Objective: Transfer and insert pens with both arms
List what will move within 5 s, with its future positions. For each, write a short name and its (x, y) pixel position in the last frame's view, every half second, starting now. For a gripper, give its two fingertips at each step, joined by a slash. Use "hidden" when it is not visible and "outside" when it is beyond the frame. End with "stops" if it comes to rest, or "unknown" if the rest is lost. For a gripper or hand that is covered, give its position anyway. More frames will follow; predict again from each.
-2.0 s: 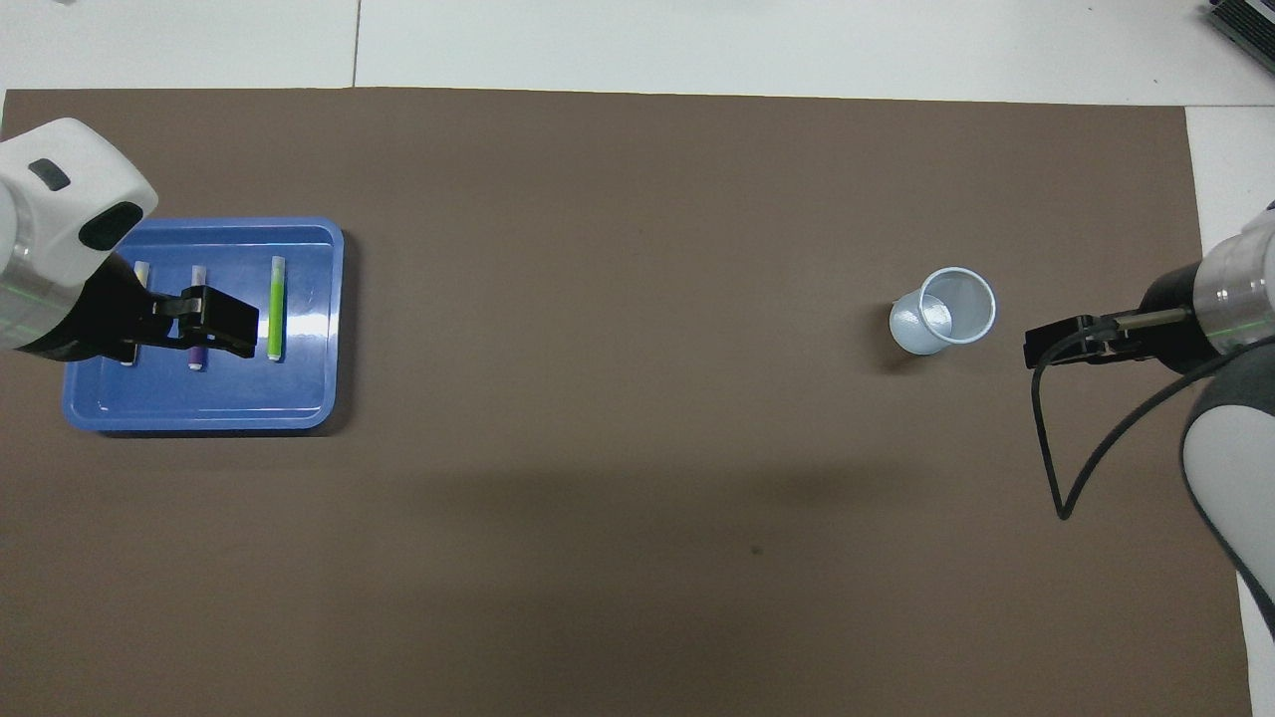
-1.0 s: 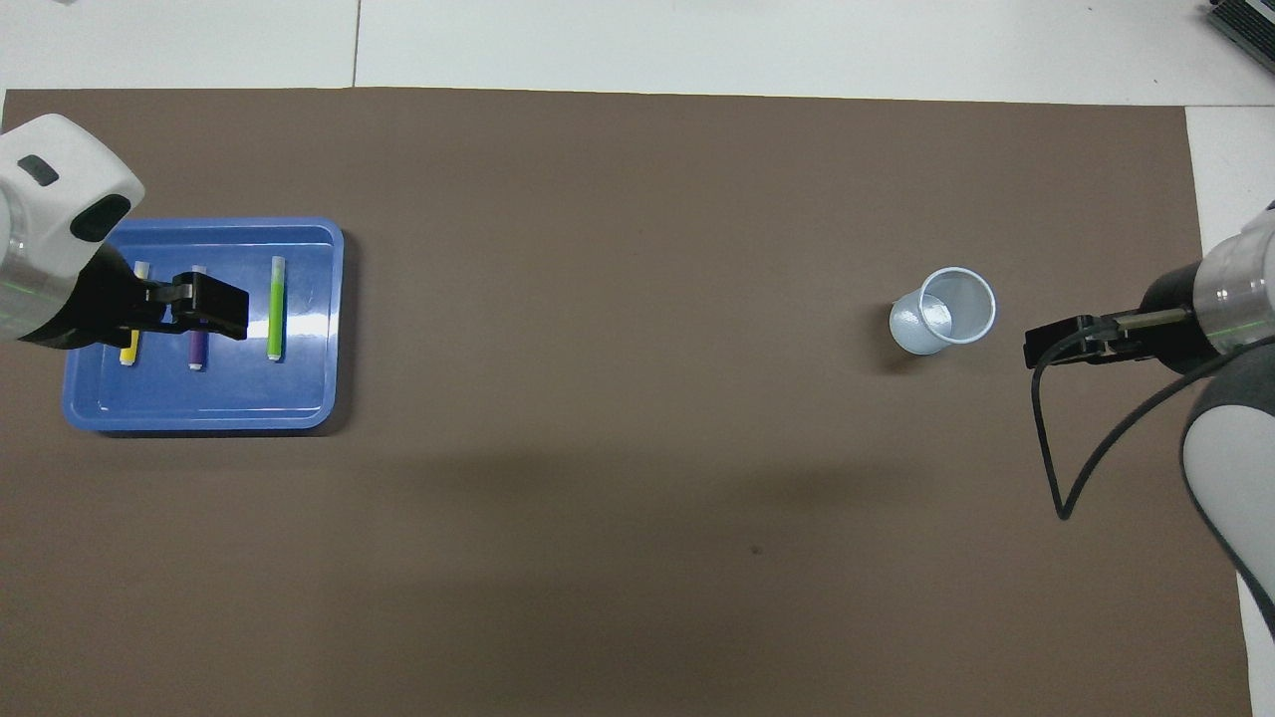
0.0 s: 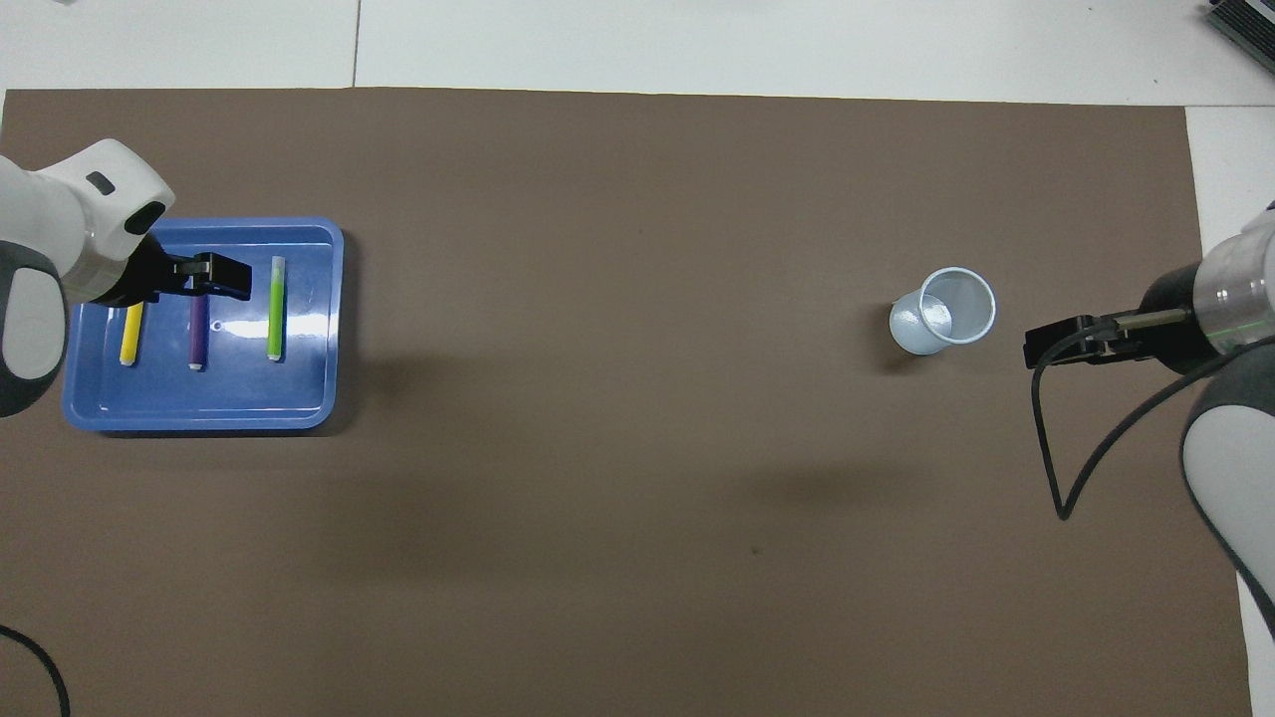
green pen: (277, 307) (277, 307) (277, 307) (277, 307) (271, 303) (267, 282) (344, 280) (472, 294) (632, 334) (756, 353) (799, 336)
robot's left gripper: (243, 286)/(158, 288) (286, 279)/(210, 280) (296, 290)/(230, 291) (295, 298)/(251, 299) (284, 297)/(271, 297) (259, 270)/(245, 271) (344, 256)/(331, 263) (462, 269)/(453, 282) (637, 309)/(633, 325) (739, 342)/(738, 358) (780, 321)/(781, 338)
robot's right gripper: (1133, 349)/(1033, 355) (1132, 349)/(1032, 356) (1128, 354)/(1029, 360) (1125, 355)/(1026, 362) (1124, 358)/(1025, 365) (1124, 363)/(1026, 369) (1124, 364)/(1026, 371) (1062, 388)/(977, 387) (950, 361)/(887, 345) (917, 351)/(863, 330) (870, 354)/(832, 345)

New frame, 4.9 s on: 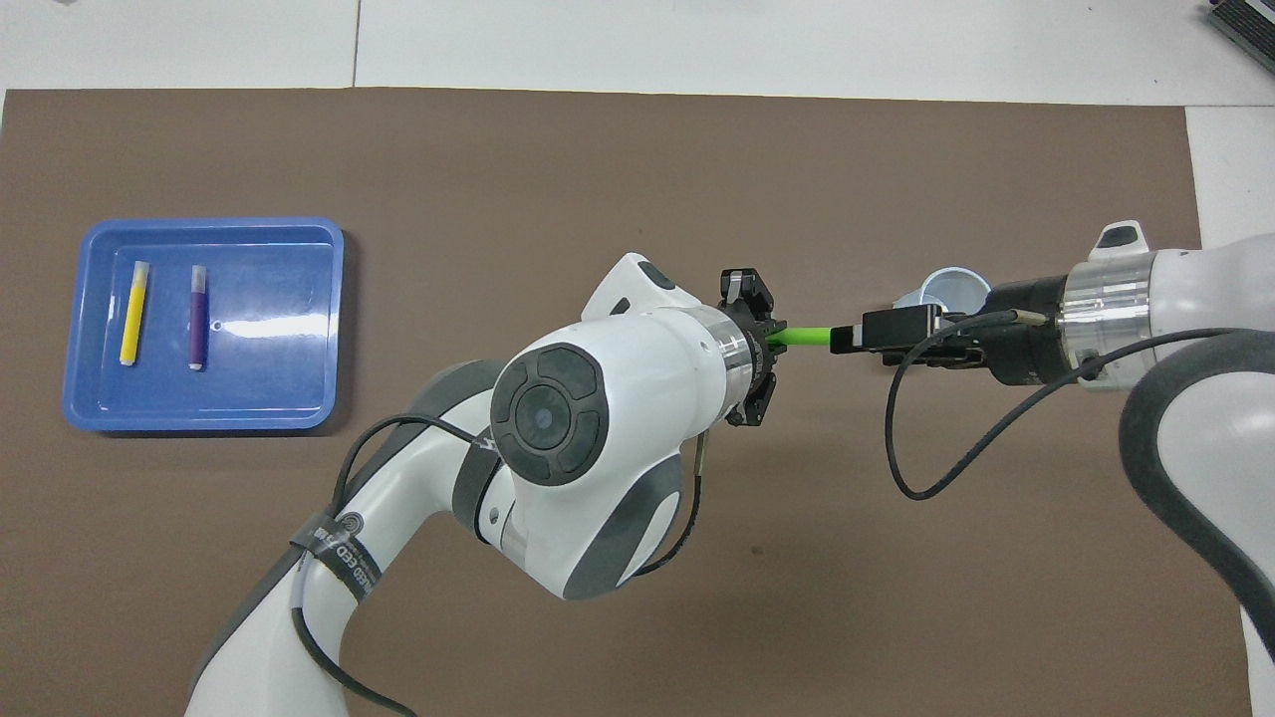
green pen: (797, 337) (807, 333) (813, 337) (816, 338) (818, 339) (826, 339) (871, 335) (957, 322) (1007, 291) (991, 288) (985, 304)
robot's left gripper: (778, 322)/(778, 340) (781, 320)/(782, 338) (786, 324)/(787, 341) (790, 325)/(790, 343) (789, 325)/(789, 342) (781, 294)/(785, 373) (675, 205)/(695, 299) (617, 160)/(646, 254) (505, 121)/(524, 218) (340, 137)/(310, 221) (250, 184)/(178, 229)
robot's right gripper: (884, 353)/(834, 341) (861, 352)/(837, 346) (851, 335)/(827, 330) (848, 334)/(831, 330) (842, 333)/(829, 330) (856, 331)/(844, 330) (903, 328)/(890, 328) (1000, 317)/(985, 319) (1049, 280)/(1033, 285) (1016, 276)/(1001, 281) (1019, 294)/(1005, 299)

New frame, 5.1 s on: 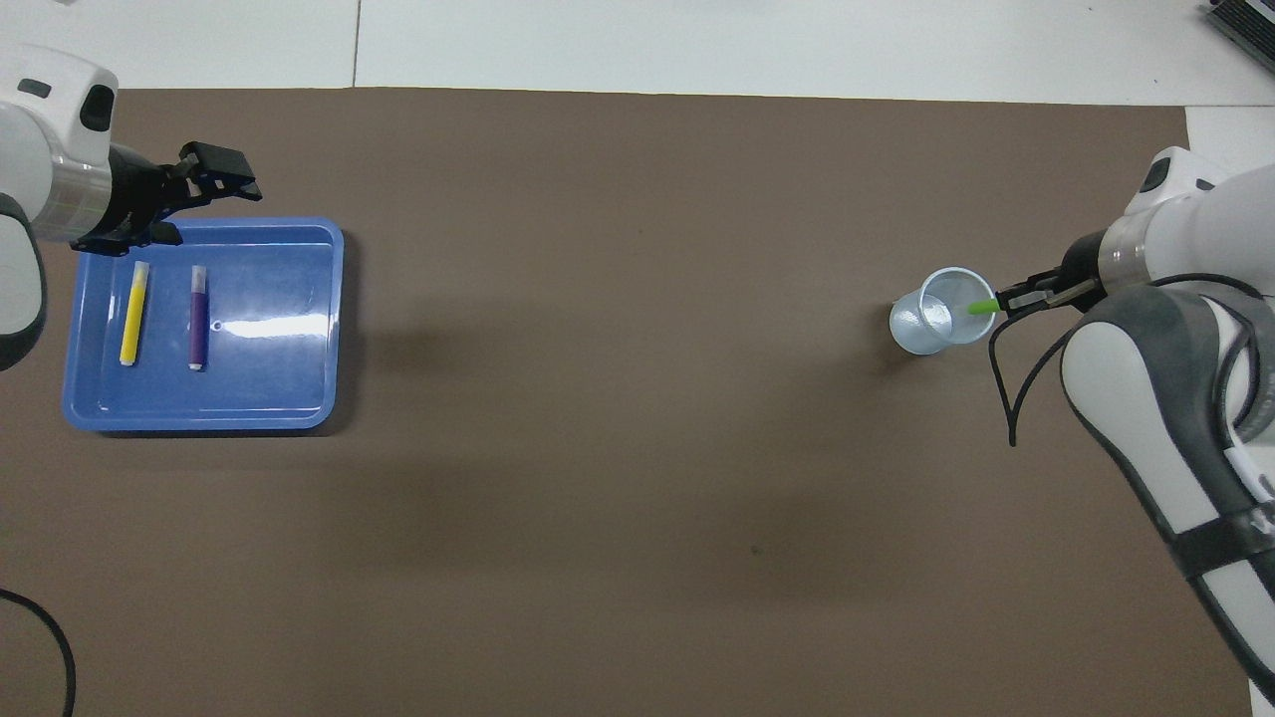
green pen: (984, 307) (970, 317) (963, 323) stops
purple pen: (197, 317) (197, 317) (197, 317) (197, 317) (198, 316) (200, 314) (203, 311) (226, 288) (303, 277) (424, 284) (547, 307)
robot's left gripper: (248, 189)/(174, 229) (186, 239)/(98, 244) (191, 256)/(111, 257) (213, 287)/(140, 288) (224, 301)/(159, 302) (219, 307)/(185, 307) (213, 305)/(200, 305) (214, 261)/(200, 263) (310, 256)/(297, 262) (422, 261)/(412, 271) (538, 290)/(531, 303)
robot's right gripper: (1017, 294)/(1002, 299) (1032, 287)/(981, 304) (1123, 276)/(1038, 297) (1190, 312)/(1095, 336) (1182, 319)/(1089, 342) (1185, 336)/(1092, 359) (1190, 342)/(1097, 370) (1198, 357)/(1106, 384) (1205, 357)/(1114, 385) (1154, 364)/(1071, 386) (1047, 350)/(981, 345)

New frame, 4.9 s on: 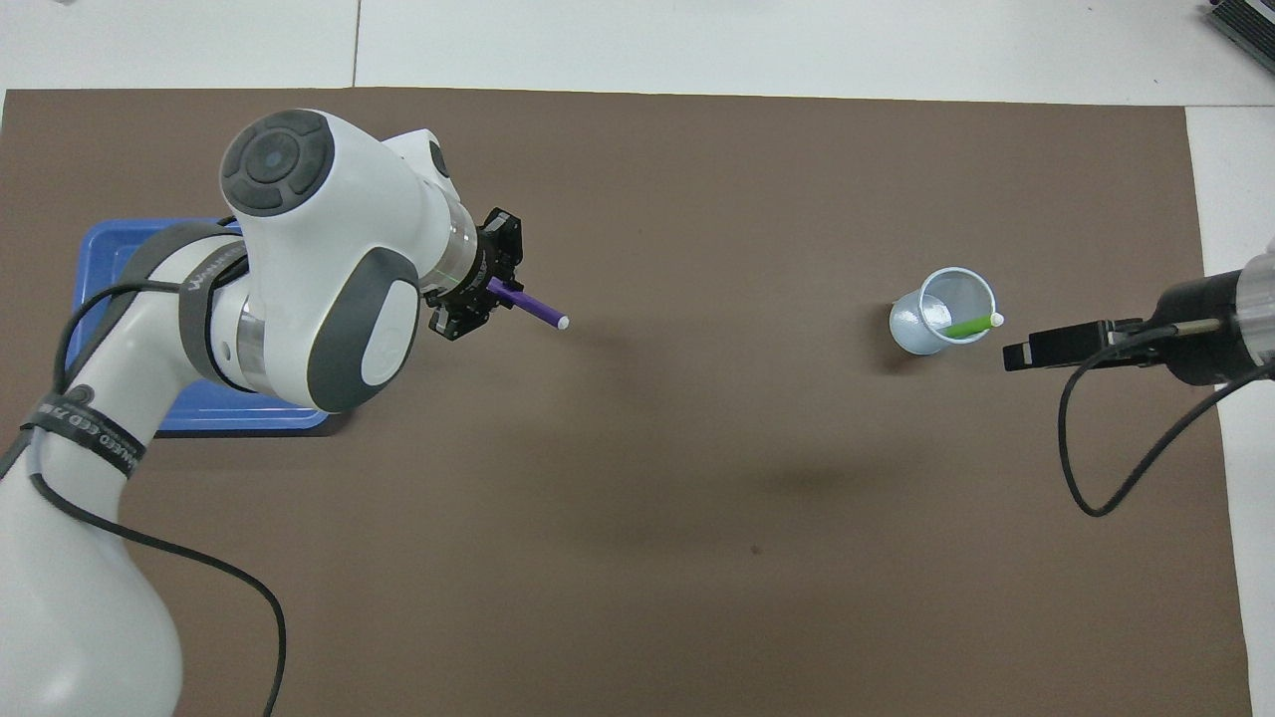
purple pen: (522, 301) (622, 324) (713, 339) (772, 331) (786, 312) (789, 306) stops
robot's left gripper: (515, 283)/(507, 297) (614, 321)/(610, 336) (707, 334)/(705, 350) (765, 316)/(766, 333) (763, 298)/(765, 315) (763, 294)/(764, 311) (765, 285)/(766, 302) (770, 290)/(771, 307) (771, 291)/(773, 308) (772, 289)/(773, 306) (769, 280)/(772, 311)
robot's right gripper: (1079, 357)/(1008, 358) (940, 331)/(882, 321) (864, 317)/(811, 304) (845, 319)/(793, 307) (835, 319)/(794, 310) (838, 312)/(799, 304) (829, 310)/(799, 304) (832, 300)/(799, 293) (823, 298)/(803, 294) stops

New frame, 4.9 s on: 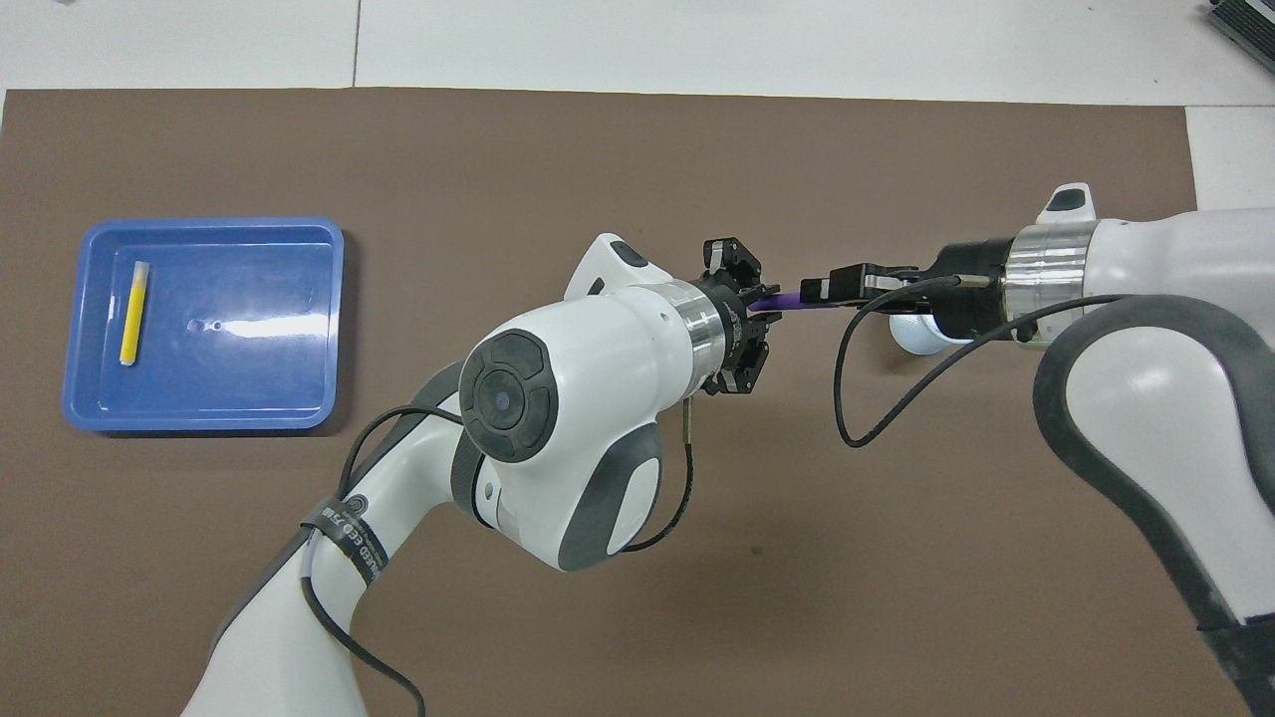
purple pen: (797, 301) (812, 312) (902, 308) (992, 303) (970, 306) stops
robot's left gripper: (771, 285)/(773, 308) (728, 264)/(734, 314) (652, 266)/(650, 315) (503, 245)/(485, 290) (399, 229)/(369, 271) (271, 224)/(204, 270) (205, 279)/(126, 290) (172, 293)/(92, 293) (171, 294)/(96, 292) (178, 292)/(104, 288) (179, 293)/(108, 289)
robot's right gripper: (816, 294)/(805, 292) (847, 301)/(834, 302) (955, 294)/(938, 298) (1026, 287)/(1010, 292) (998, 289)/(982, 294) (1034, 277)/(962, 294) (1173, 277)/(1080, 295) (1168, 300)/(1075, 319) (1159, 304)/(1066, 321) stops

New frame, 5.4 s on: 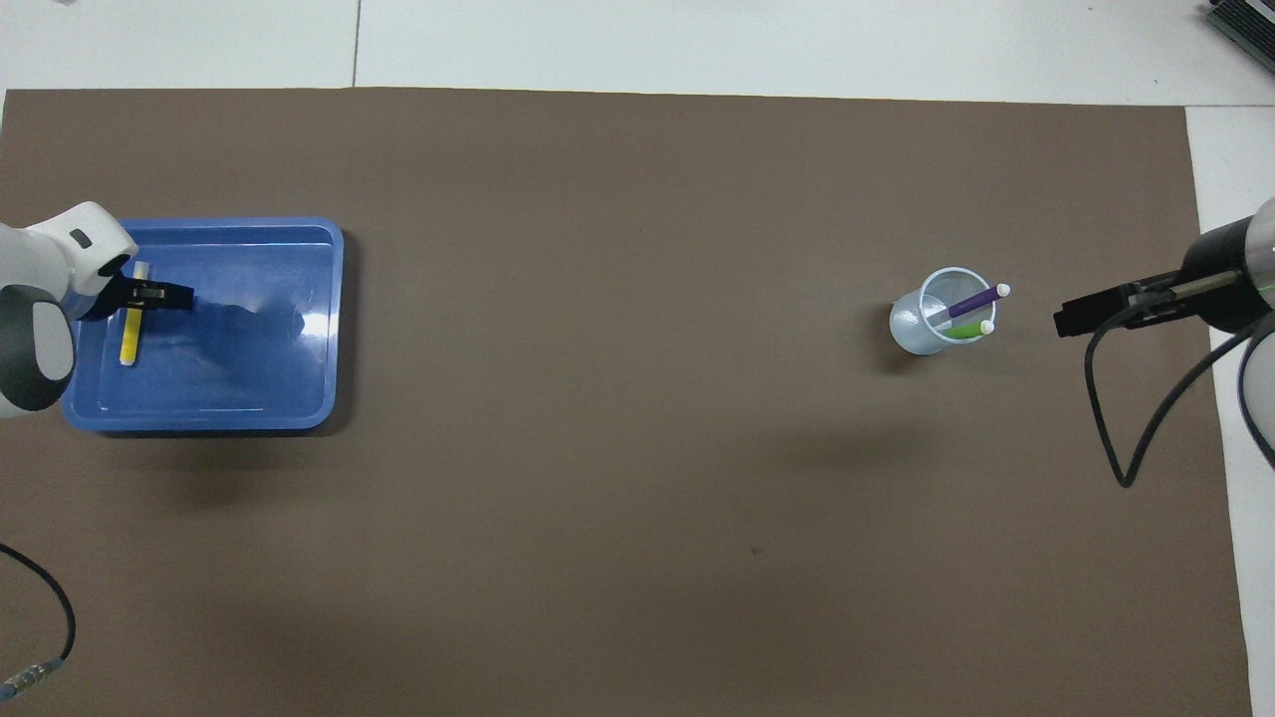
yellow pen: (133, 313) (142, 313) (155, 315) (163, 311) (183, 275) (278, 265) (407, 271) (529, 289) (664, 310) (757, 339) (794, 310)
robot's left gripper: (182, 298)/(117, 294) (179, 298)/(132, 295) (170, 296)/(143, 295) (168, 295)/(155, 294) (187, 256)/(175, 257) (276, 241)/(264, 246) (394, 247)/(385, 258) (516, 273)/(511, 287) (641, 295)/(639, 311) (727, 330)/(727, 346) (762, 302)/(763, 318)
robot's right gripper: (1156, 306)/(1063, 324) (1156, 306)/(1063, 324) (1156, 306)/(1063, 324) (1156, 307)/(1064, 324) (1157, 307)/(1064, 324) (1156, 307)/(1064, 324) (1152, 318)/(1060, 335) (1084, 337)/(1004, 345) (967, 327)/(908, 322) (869, 325)/(816, 320) (865, 325)/(819, 324)

